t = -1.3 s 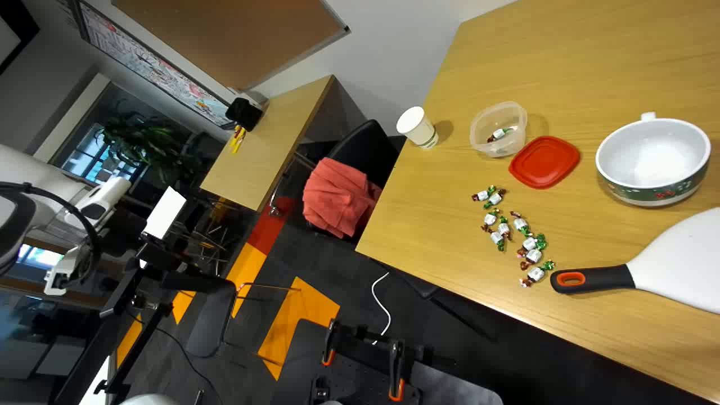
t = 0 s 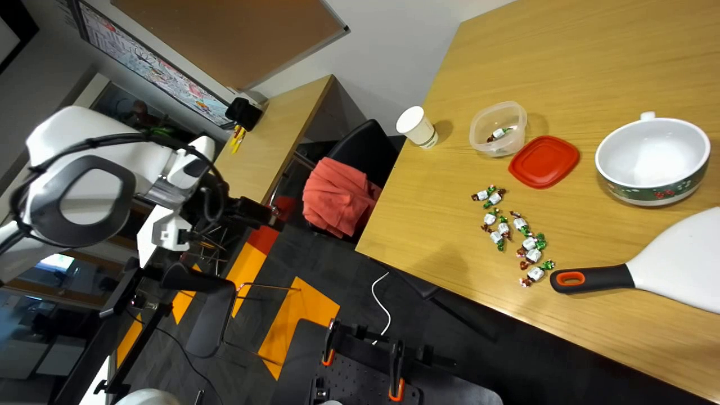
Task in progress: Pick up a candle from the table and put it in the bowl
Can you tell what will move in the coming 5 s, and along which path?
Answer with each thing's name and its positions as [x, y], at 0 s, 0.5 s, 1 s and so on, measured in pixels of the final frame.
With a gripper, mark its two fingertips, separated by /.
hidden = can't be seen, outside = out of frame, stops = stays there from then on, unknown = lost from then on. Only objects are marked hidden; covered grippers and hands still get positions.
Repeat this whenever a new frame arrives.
foil-wrapped candy: [504, 228] [504, 228] [504, 228] [504, 228] [504, 228] [504, 228] [504, 228] [504, 228] [502, 226] [499, 221] [484, 208]
gripper: [282, 225]/[261, 225] [321, 235]/[295, 234] [343, 216]/[317, 215] [408, 214]/[379, 208] [427, 216]/[398, 209] [444, 221]/[413, 211] [468, 224]/[443, 217] [489, 219]/[462, 214] [502, 215]/[475, 211] [500, 213]/[485, 211] [487, 207]/[487, 207]

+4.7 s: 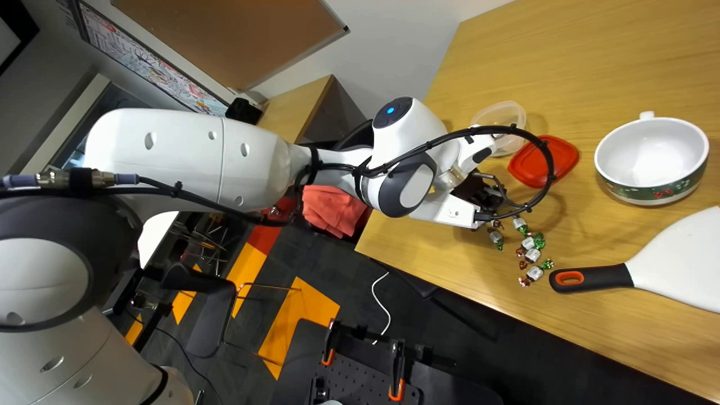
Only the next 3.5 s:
foil-wrapped candy: hidden hidden [482, 152] [488, 129] [497, 112] [504, 111] [505, 130] [505, 132]
foil-wrapped candy: [497, 219] [473, 198] [458, 173] [459, 144] [465, 127] [472, 126] [495, 135] [497, 135]
gripper: [493, 211]/[490, 211] [477, 197]/[477, 197] [466, 167]/[466, 167] [472, 136]/[472, 136] [482, 116]/[481, 115] [487, 119]/[486, 118] [496, 117]/[483, 110] [493, 111]/[465, 97]

